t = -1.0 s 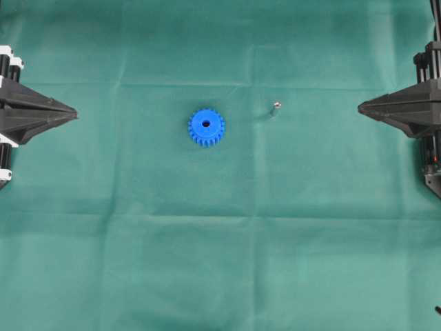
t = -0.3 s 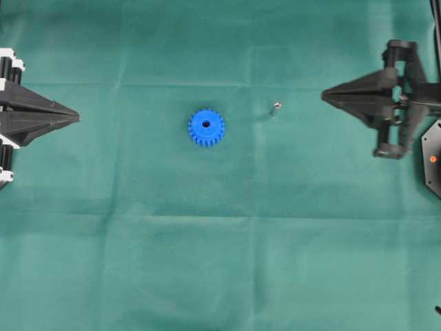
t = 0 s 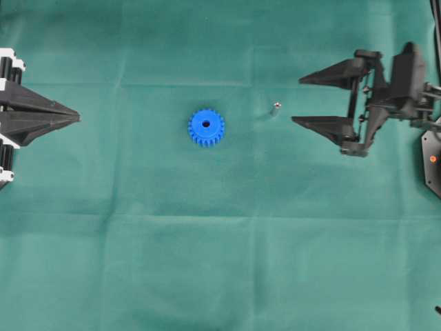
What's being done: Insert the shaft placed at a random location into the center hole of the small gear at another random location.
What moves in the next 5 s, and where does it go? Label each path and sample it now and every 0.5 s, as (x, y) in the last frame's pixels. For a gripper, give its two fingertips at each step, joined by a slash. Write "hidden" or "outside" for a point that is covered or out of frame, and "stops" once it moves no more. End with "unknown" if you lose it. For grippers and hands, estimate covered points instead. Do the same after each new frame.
small metal shaft: (276, 109) (276, 109) (276, 109) (276, 109) (277, 102) (255, 106) (233, 110) (213, 115) (205, 118) stops
robot's right gripper: (289, 118)/(296, 77) (268, 120)/(276, 85) (267, 114)/(273, 90) (268, 107)/(269, 102) (270, 99)/(272, 93) (269, 96)/(270, 91) (234, 101)/(235, 95) (197, 114)/(198, 108) (192, 115)/(193, 109) stops

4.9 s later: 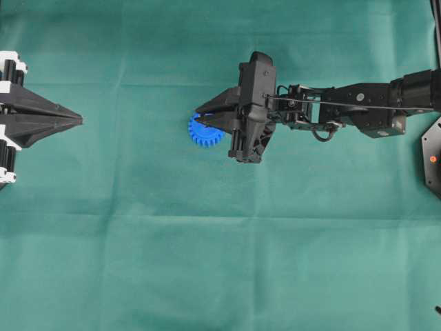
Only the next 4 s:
robot's right gripper: (192, 118)/(192, 112) (192, 115)/(193, 110) (193, 116)/(193, 111) (196, 121)/(196, 116) (197, 123)/(198, 118) (197, 125)/(198, 116) (192, 135)/(196, 102) (189, 124)/(193, 88) (218, 124)/(222, 87)

